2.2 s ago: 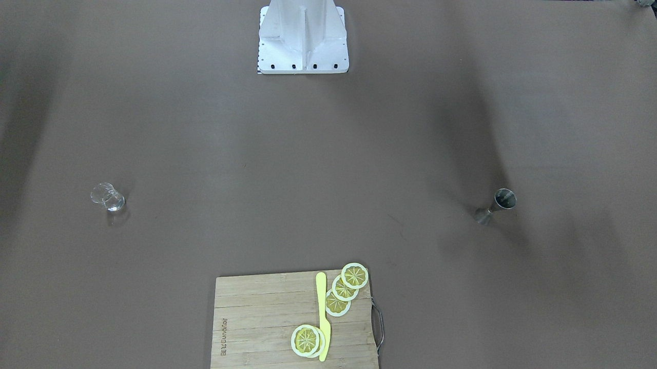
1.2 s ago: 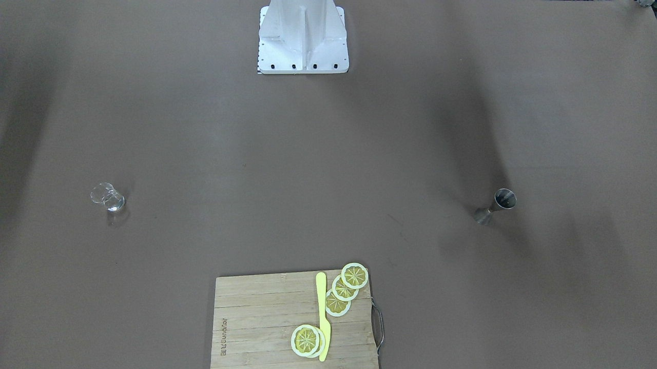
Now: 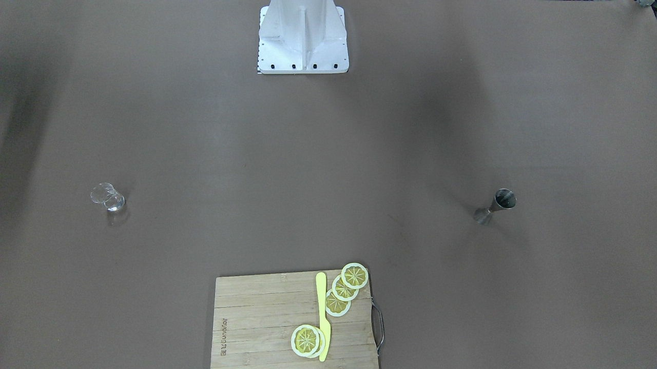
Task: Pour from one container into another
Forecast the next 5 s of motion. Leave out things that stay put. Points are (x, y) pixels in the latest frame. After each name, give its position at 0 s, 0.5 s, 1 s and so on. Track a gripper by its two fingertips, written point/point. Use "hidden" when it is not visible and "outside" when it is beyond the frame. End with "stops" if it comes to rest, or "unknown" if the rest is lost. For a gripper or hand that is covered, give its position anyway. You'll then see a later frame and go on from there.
robot's left gripper: outside outside outside/(639, 88) outside/(639, 96) (614, 99)/(593, 108) (572, 115)/(549, 124) (552, 130)/(525, 138) (533, 144)/(501, 151) (529, 162)/(493, 171) (520, 174)/(485, 185) (511, 172)/(480, 182)
robot's right gripper: outside outside outside outside (4, 114)/outside (14, 121)/outside (19, 126)/outside (43, 125)/(5, 149) (43, 132)/(6, 158) (44, 142)/(4, 167) (49, 148)/(8, 172)

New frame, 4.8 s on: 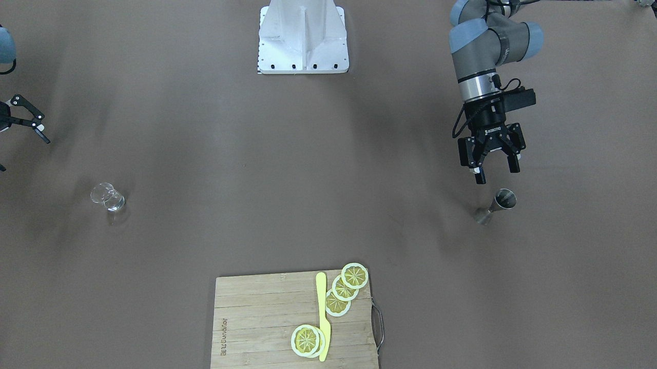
robot's left gripper: (514, 174)/(483, 184) (504, 170)/(475, 181) (502, 178)/(473, 191) (506, 183)/(477, 196) (505, 187)/(476, 200) (505, 190)/(476, 204) (507, 192)/(479, 205) (509, 193)/(481, 206) (507, 196)/(480, 210) (509, 200)/(482, 214) (510, 203)/(485, 216)
robot's right gripper: (47, 145)/(6, 170) (55, 154)/(16, 179) (78, 150)/(46, 178) (80, 145)/(53, 175) (75, 157)/(50, 189) (77, 164)/(55, 198) (84, 175)/(63, 209) (85, 179)/(65, 214) (87, 178)/(68, 213) (87, 181)/(66, 215) (98, 178)/(79, 211)

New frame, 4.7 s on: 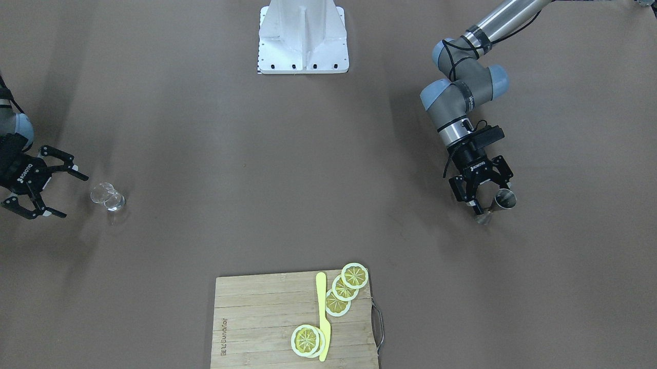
robot's left gripper: (510, 200)/(483, 214) (510, 204)/(487, 216) (509, 206)/(487, 217) (509, 209)/(488, 221) (508, 211)/(488, 222) (507, 213)/(488, 224) (506, 214)/(490, 223) (507, 215)/(492, 223) stops
robot's right gripper: (90, 181)/(70, 214) (102, 177)/(85, 210) (105, 179)/(87, 212) (107, 181)/(89, 214) (110, 182)/(92, 215) (115, 184)/(96, 217) (118, 186)/(99, 219) (119, 194)/(107, 215) stops

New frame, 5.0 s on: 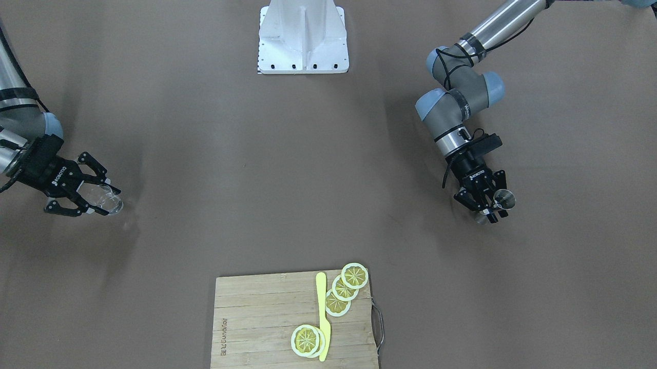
small clear glass cup: (104, 199) (96, 191) (88, 186) (80, 186) (84, 181) (92, 169) (100, 158) (112, 151) (131, 141) (151, 131) (180, 128)
steel double-cone jigger: (496, 206) (501, 207) (506, 208) (510, 209) (496, 210) (478, 210) (438, 201) (381, 184) (349, 167) (317, 149) (304, 140)
robot's left gripper: (504, 217)/(496, 222) (506, 218)/(499, 223) (512, 220)/(505, 224) (516, 220)/(509, 224) (500, 221)/(492, 225) (480, 222)/(471, 224) (438, 219)/(428, 220) (371, 201)/(361, 199) (329, 179)/(321, 175) (312, 167)/(305, 162) (302, 159)/(296, 154)
robot's right gripper: (119, 193)/(107, 213) (116, 181)/(102, 204) (98, 183)/(81, 207) (97, 184)/(80, 207) (100, 178)/(84, 201) (113, 158)/(100, 182) (117, 153)/(106, 177) (119, 147)/(109, 171) (131, 143)/(119, 167) (166, 128)/(155, 148) (196, 128)/(188, 147)

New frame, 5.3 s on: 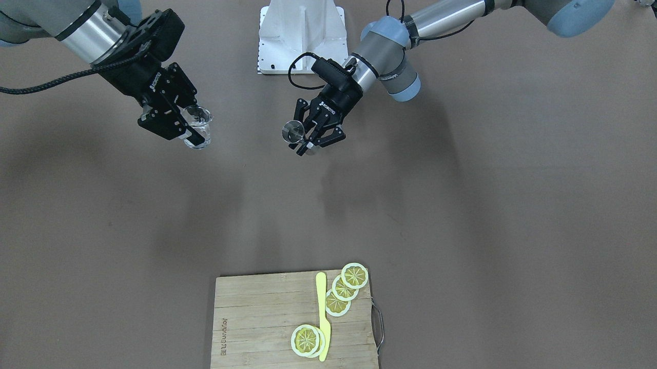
small clear glass cup: (196, 127) (207, 122) (216, 119) (224, 115) (222, 114) (220, 113) (217, 112) (219, 112) (218, 109) (214, 105) (215, 103)
steel double-cone jigger: (299, 136) (294, 129) (277, 129) (258, 130) (255, 127) (254, 123) stops
robot's left gripper: (297, 155)/(291, 149) (292, 147)/(286, 142) (272, 150)/(266, 144) (255, 148)/(250, 143) (250, 142)/(245, 137) (249, 139)/(244, 134) stops
robot's right gripper: (209, 126)/(203, 144) (216, 121)/(215, 139) (224, 114)/(227, 132) (229, 112)/(233, 129) (226, 113)/(230, 131) (220, 111)/(225, 128) (219, 109)/(225, 125) (222, 109)/(228, 125) (218, 105)/(224, 121) (216, 102)/(222, 118) (217, 100)/(223, 116)

